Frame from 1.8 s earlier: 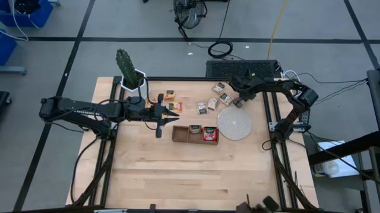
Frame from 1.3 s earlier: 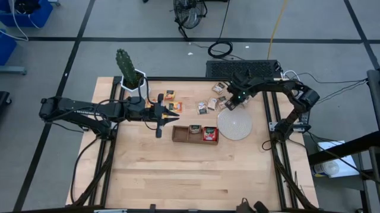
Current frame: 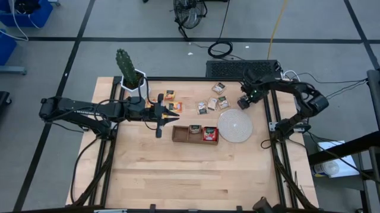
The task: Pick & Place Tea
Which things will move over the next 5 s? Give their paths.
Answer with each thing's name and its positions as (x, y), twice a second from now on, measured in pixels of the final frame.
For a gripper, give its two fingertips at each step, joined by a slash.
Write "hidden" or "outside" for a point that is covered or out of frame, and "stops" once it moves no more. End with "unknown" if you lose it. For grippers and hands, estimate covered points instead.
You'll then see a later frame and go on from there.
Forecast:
beige tea packet: (242, 99) hidden hidden hidden hidden hidden (207, 134) (208, 130) (208, 128) (207, 127) (205, 125)
robot's left gripper: (180, 115)/(180, 118) (180, 115)/(180, 118) (180, 115)/(180, 118) (180, 115)/(180, 118) (181, 114)/(180, 117) (191, 111)/(191, 114) (199, 118)/(199, 121) (201, 117)/(201, 126) (211, 124)/(211, 131) (211, 124)/(210, 130) (207, 123)/(207, 123)
robot's right gripper: (244, 106)/(252, 102) (244, 106)/(251, 103) (247, 105)/(248, 104) (239, 102)/(239, 102) (215, 123)/(215, 123) (208, 133)/(208, 133) (205, 135)/(205, 135) (205, 132)/(205, 132) stops

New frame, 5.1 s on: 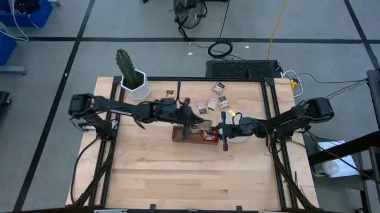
beige tea packet: (205, 125) (202, 127) (199, 128) (197, 130) stops
robot's left gripper: (204, 121)/(204, 122) (197, 128)/(197, 129) (193, 128)/(193, 128) (195, 128)/(195, 129) (196, 128)/(196, 128) (196, 127)/(196, 127) (196, 126)/(196, 130) (194, 119)/(195, 125) (172, 103)/(175, 109) (158, 95)/(161, 101) (156, 92)/(159, 98)
robot's right gripper: (206, 133)/(205, 131) (210, 130)/(209, 128) (210, 127)/(210, 126) (209, 127)/(210, 126) (210, 127)/(210, 127) (210, 127)/(210, 127) (210, 127)/(210, 127) (212, 117)/(212, 116) (216, 110)/(216, 110) (221, 91)/(222, 90) (212, 91)/(217, 85)

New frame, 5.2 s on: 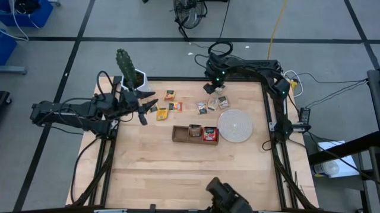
beige tea packet: (218, 88) (218, 88) (218, 88) (218, 88) (218, 88) (218, 88) (219, 88) (219, 88) (220, 86) (220, 85) (223, 80)
robot's right gripper: (207, 93)/(212, 89) (213, 93)/(217, 90) (217, 90)/(219, 88) (215, 92)/(215, 92) (233, 89)/(233, 89) (214, 88)/(214, 88) (223, 93)/(223, 93) (228, 89)/(230, 85) (221, 93)/(225, 86) (224, 94)/(226, 90) (226, 87)/(226, 87)

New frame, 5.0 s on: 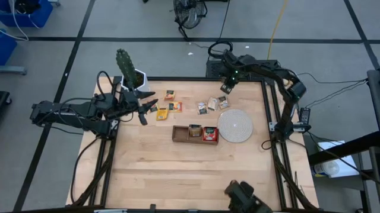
beige tea packet: (223, 80) (207, 106) (205, 121) (202, 124) (203, 123) (203, 123) (202, 123) (202, 122) (203, 121) (203, 121) (196, 116)
robot's left gripper: (156, 92)/(159, 98) (156, 92)/(159, 98) (159, 97)/(161, 103) (185, 101)/(187, 107) (201, 115)/(202, 121) (198, 118)/(199, 125) (198, 121)/(199, 129) (198, 115)/(199, 122) (199, 116)/(199, 123) (200, 116)/(200, 117) (192, 115)/(192, 115)
robot's right gripper: (226, 87)/(226, 87) (205, 108)/(205, 107) (202, 121)/(202, 121) (198, 123)/(198, 123) stops

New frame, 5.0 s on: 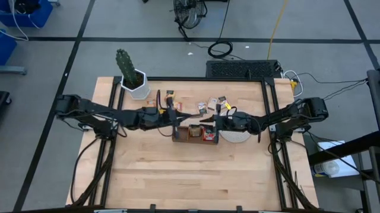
beige tea packet: (196, 116) (198, 130) (195, 133) (194, 131) (194, 131) (196, 132) (196, 133) (195, 132) (195, 132) (195, 131) hidden
robot's left gripper: (192, 115)/(192, 115) (196, 129)/(196, 130) (193, 133)/(193, 133) (190, 130)/(190, 130) (191, 130)/(191, 130) (195, 129)/(195, 129) (193, 128)/(193, 128) (193, 127)/(193, 127) (192, 123)/(194, 127) (191, 124)/(192, 125) (196, 138)/(196, 138)
robot's right gripper: (198, 124)/(199, 122) (205, 119)/(205, 118) (208, 118)/(208, 117) stops

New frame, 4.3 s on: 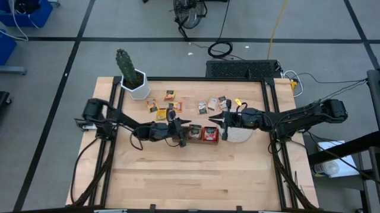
robot's left gripper: (192, 121)/(194, 128) (195, 133)/(195, 134) (196, 139)/(196, 139) (196, 135)/(196, 135) (194, 138)/(194, 138) (194, 134)/(194, 134) (193, 131)/(193, 131) (193, 130)/(193, 131) (198, 132)/(198, 133) (191, 125)/(191, 125) (181, 116)/(181, 118)
robot's right gripper: (208, 118)/(208, 118) (209, 120)/(209, 119) (212, 119)/(212, 118) (212, 119)/(212, 119) (212, 119)/(212, 119) (212, 119)/(212, 119) (212, 119)/(212, 119) (212, 119)/(212, 119) (212, 119)/(212, 119) (222, 107)/(222, 106) (225, 106)/(227, 103)

